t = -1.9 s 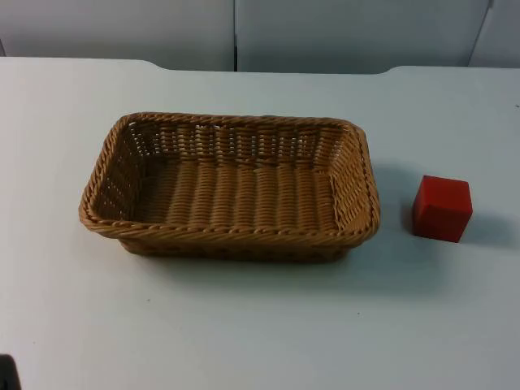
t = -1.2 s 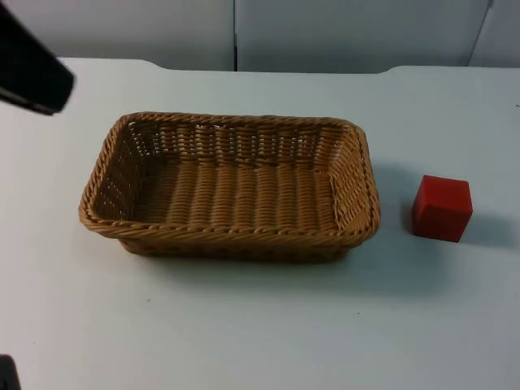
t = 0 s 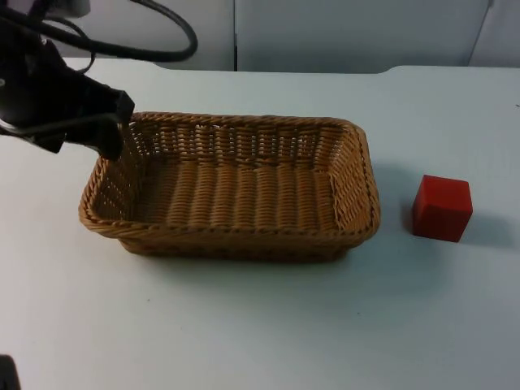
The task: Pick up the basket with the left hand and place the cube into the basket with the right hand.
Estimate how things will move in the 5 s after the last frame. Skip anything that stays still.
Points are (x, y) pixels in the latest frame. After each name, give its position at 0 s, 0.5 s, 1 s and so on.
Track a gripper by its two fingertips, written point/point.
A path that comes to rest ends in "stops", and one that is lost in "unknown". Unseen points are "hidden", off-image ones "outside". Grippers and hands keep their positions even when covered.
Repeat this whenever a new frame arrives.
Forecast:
brown wicker basket: (231, 186) (231, 186) (218, 188) (212, 185) (231, 158) (250, 131) (257, 120) (257, 120) (256, 120) stops
left gripper: (57, 149)/(114, 154) (59, 206)/(112, 211) (60, 207)/(93, 206) (62, 202)/(80, 196) (74, 172)/(93, 166) (86, 143)/(105, 135) (91, 131)/(110, 123) stops

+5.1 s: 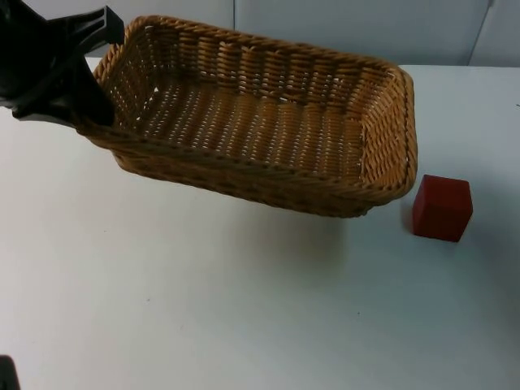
red cube: (442, 208) (442, 208) (442, 208) (442, 208) (442, 208) (442, 208) (436, 206) (430, 155) hidden (304, 4) (306, 52)
right gripper: outside (511, 210)/(518, 179) (483, 212)/(506, 181) (439, 226)/(460, 192) (405, 219)/(428, 184) (417, 231)/(437, 192) (427, 226)/(442, 190) (426, 166)/(442, 135) outside outside (300, 80)/(339, 65)

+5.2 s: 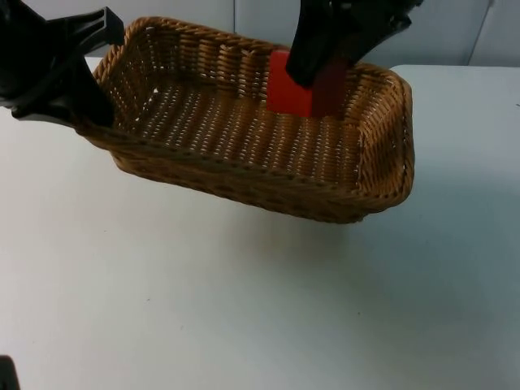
brown wicker basket: (251, 121) (245, 121) (239, 122) (239, 122) (239, 122) (239, 122) (251, 127) (266, 132) (281, 195) stops
red cube: (307, 84) (305, 109) (304, 135) (304, 135) (304, 135) (304, 135) (313, 136) (325, 138) (339, 197) stops
left gripper: (89, 129)/(108, 121) (87, 127)/(106, 119) (84, 124)/(103, 116) (84, 124)/(103, 116) (84, 124)/(103, 116) (84, 124)/(103, 116) (99, 135)/(117, 127) (117, 149)/(134, 141) (131, 163)/(162, 154) (121, 109)/(172, 101) outside
right gripper: (300, 80)/(339, 65) (285, 71)/(337, 55) (271, 62)/(335, 46) outside outside outside outside outside outside outside outside

